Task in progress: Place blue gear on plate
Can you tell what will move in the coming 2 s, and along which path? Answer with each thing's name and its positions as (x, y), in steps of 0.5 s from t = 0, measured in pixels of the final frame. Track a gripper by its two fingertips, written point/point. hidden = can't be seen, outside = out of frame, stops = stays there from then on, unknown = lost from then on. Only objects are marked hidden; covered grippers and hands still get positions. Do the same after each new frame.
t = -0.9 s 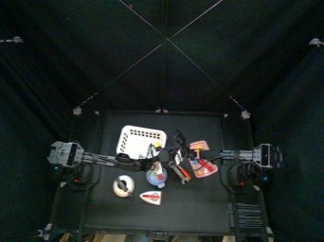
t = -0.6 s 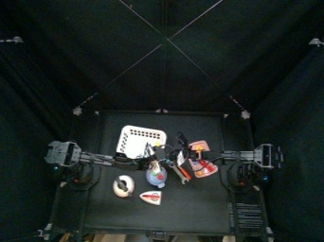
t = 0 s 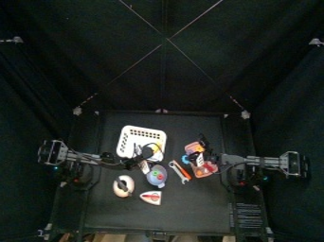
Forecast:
blue gear: (186, 160) (202, 156) (209, 157) stops
left gripper: (156, 170)/(151, 160) (150, 177)/(148, 166) (145, 179)/(144, 168) (146, 168)/(145, 157) (145, 166)/(144, 155)
right gripper: (188, 161)/(186, 158) (203, 157)/(203, 154) (208, 158)/(208, 155) stops

